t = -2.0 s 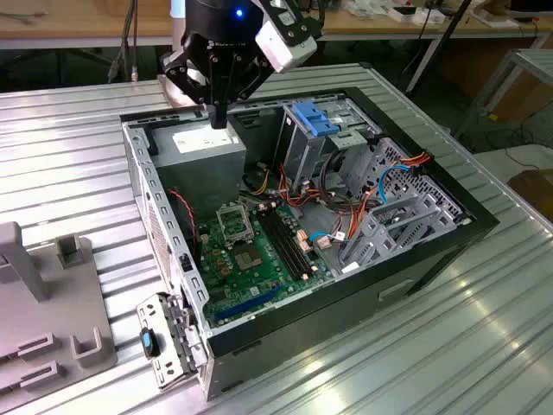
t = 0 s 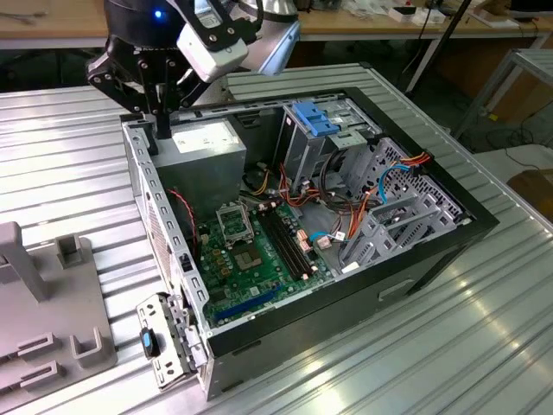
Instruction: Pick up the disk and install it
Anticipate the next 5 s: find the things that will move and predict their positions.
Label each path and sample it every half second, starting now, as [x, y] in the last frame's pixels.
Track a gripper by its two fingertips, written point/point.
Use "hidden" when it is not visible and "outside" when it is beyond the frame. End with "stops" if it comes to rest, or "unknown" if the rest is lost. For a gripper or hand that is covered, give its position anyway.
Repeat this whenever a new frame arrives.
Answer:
gripper: [165, 135]/[165, 135] [147, 139]/[147, 139] [136, 141]/[135, 141] [118, 145]/[117, 145] [105, 148]/[104, 148] [90, 151]/[90, 151] [76, 154]/[75, 154] [61, 157]/[61, 157] [50, 159]/[50, 159] [33, 163]/[32, 163] [14, 167]/[13, 167]

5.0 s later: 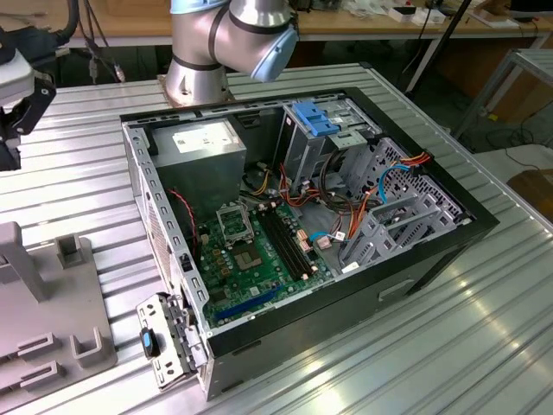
gripper: [14, 167]/[13, 167] outside outside outside outside outside outside stops

